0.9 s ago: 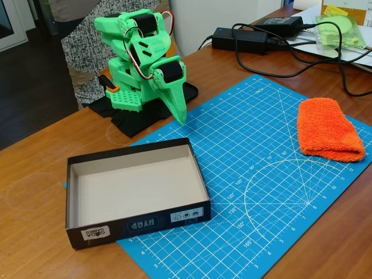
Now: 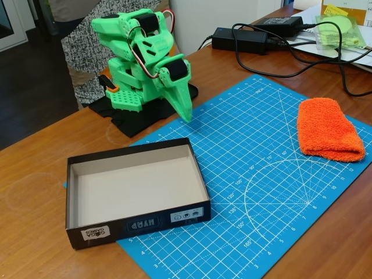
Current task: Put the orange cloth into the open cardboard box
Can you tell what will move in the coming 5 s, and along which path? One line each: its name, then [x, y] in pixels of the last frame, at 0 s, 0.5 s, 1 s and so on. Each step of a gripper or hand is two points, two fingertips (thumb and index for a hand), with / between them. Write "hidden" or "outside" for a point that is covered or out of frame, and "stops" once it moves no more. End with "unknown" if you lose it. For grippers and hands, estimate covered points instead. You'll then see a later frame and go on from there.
orange cloth: [328, 131] [328, 131] [327, 131] [326, 132] [325, 130] [324, 120] [324, 95] [282, 45] [183, 76] [139, 115] [126, 138]
human hand: outside [0, 264]/[28, 245] [38, 267]/[77, 250] outside outside outside [3, 201]/[8, 177] [28, 119]/[50, 122] [45, 121]/[60, 116] outside outside
gripper: [189, 121]/[189, 121] [228, 79]/[235, 75] [302, 116]/[336, 115] [307, 135]/[340, 132] [304, 138]/[307, 138] [306, 135]/[308, 135] [312, 87]/[314, 86] [274, 47]/[276, 47] [181, 79]/[182, 78] [136, 118]/[136, 118] [129, 135]/[129, 136]

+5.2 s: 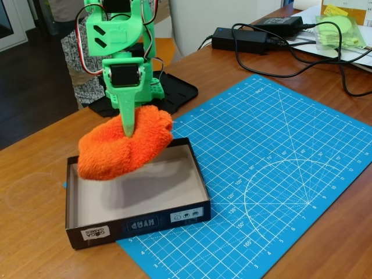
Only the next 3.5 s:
orange cloth: [126, 144] [145, 187] [146, 190] stops
gripper: [129, 136]/[129, 139] [131, 137]/[132, 145] [188, 57]/[200, 45] [192, 96]/[192, 96] [193, 116]/[193, 116] stops

